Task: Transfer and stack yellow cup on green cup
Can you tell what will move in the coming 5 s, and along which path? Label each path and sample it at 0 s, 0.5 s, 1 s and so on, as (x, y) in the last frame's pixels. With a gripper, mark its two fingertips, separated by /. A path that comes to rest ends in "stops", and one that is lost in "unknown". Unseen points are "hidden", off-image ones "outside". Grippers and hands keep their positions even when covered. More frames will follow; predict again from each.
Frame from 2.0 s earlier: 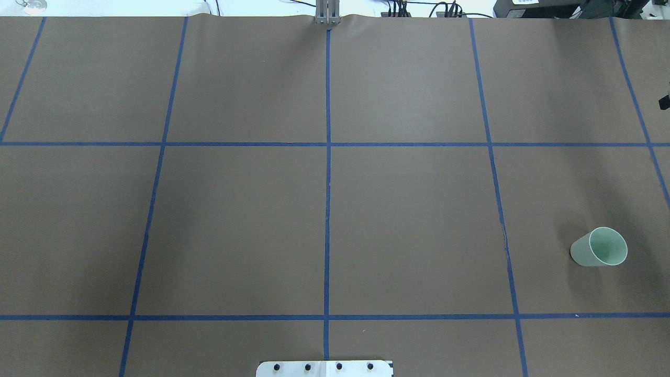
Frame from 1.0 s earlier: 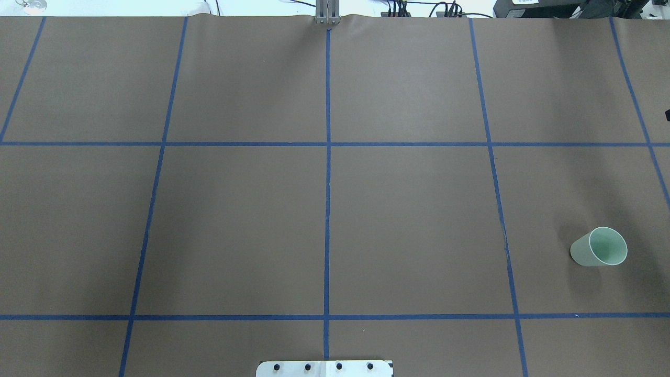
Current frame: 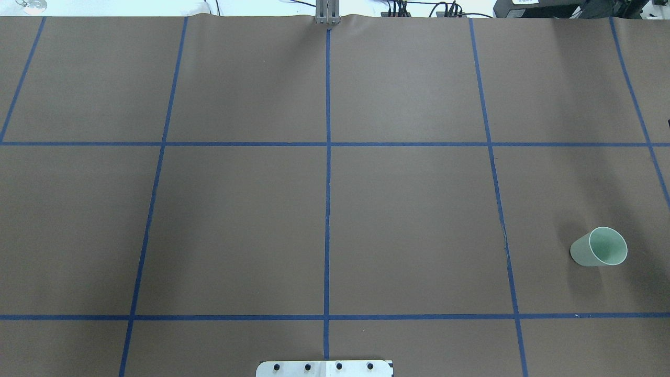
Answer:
robot's right gripper: outside (656, 133)/outside (639, 142)/outside (631, 146)/(669, 148) (611, 156)/(649, 156) (590, 158)/(627, 158) (580, 164)/(617, 163) (579, 166)/(616, 165) (576, 166)/(613, 166) stops

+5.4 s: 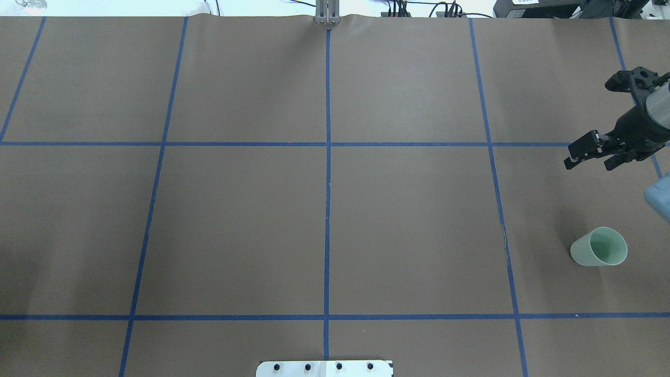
yellow cup: hidden hidden hidden hidden hidden hidden hidden (7, 107) (138, 89) (278, 111) (322, 143)
robot's left gripper: outside outside outside outside outside outside outside outside/(28, 113) (139, 90)/(166, 89) (275, 112)/(300, 125) (318, 141)/(335, 164)
robot's right gripper: (568, 166)/(605, 167) (566, 165)/(604, 165) (565, 164)/(603, 164) (565, 163)/(602, 164) (564, 163)/(602, 164) (565, 163)/(603, 164) (566, 163)/(604, 165) (562, 160)/(600, 162) (538, 131)/(576, 135) (484, 106)/(523, 114) (437, 118)/(474, 124)

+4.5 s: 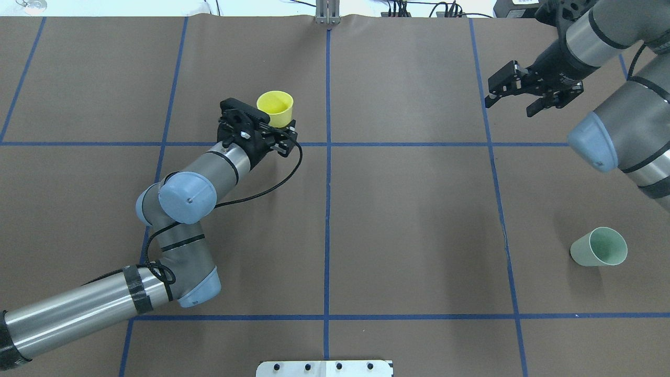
yellow cup: (275, 109) (322, 142) (326, 164) (336, 177) (343, 188) (348, 194) (350, 195) (352, 194) (354, 194) (355, 193) (364, 189)
robot's left gripper: (270, 111)/(295, 123) (317, 140)/(335, 162) (326, 158)/(340, 184) (336, 170)/(350, 197) (345, 185)/(359, 212) (350, 189)/(364, 217) (351, 189)/(365, 217) (353, 187)/(367, 215) stops
robot's right gripper: (487, 105)/(526, 113) (438, 118)/(476, 124) (408, 131)/(445, 135) (375, 152)/(414, 156) (362, 173)/(400, 176) (360, 185)/(393, 188) (358, 194)/(388, 198) (358, 197)/(386, 201) (359, 201)/(382, 204) (367, 204)/(373, 204) (374, 198)/(376, 199)

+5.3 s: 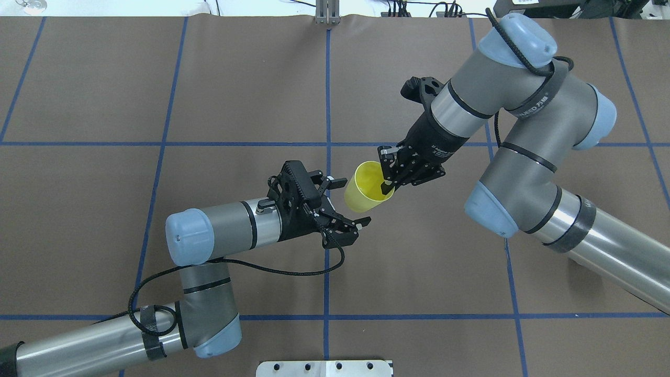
yellow cup: (368, 186) (445, 168) (520, 154) (578, 191) (616, 217) (625, 229) (628, 236) (614, 243) (608, 245) stops
robot's left gripper: (350, 183)/(371, 220) (347, 187)/(370, 223) (335, 180)/(362, 211) (324, 173)/(352, 202) (323, 173)/(352, 202) (323, 173)/(352, 202) (324, 174)/(353, 203) (325, 174)/(354, 203) (321, 168)/(351, 196) (271, 109)/(304, 131) (193, 69)/(228, 84)
robot's right gripper: (385, 191)/(387, 191) (446, 157)/(448, 158) (538, 164)/(540, 165) (603, 204)/(605, 205) (639, 230)/(641, 231) (644, 242)/(646, 243) (648, 247)/(650, 248) (642, 244)/(657, 252) (630, 219)/outside (605, 162)/(646, 182) (593, 120)/(632, 137)

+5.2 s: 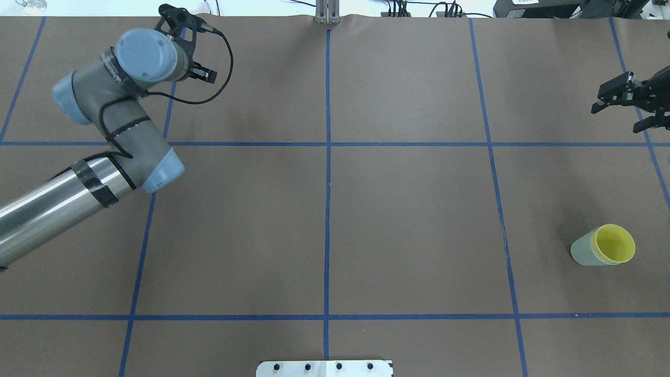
robot's left gripper: (171, 60)/(208, 74) (116, 60)/(155, 63) (57, 84)/(94, 90) outside/(37, 82) outside outside outside outside outside outside outside
robot's right gripper: (595, 112)/(634, 129) (601, 93)/(639, 107) (624, 79)/(663, 92) (640, 95)/outside (660, 95)/outside outside outside outside outside outside outside

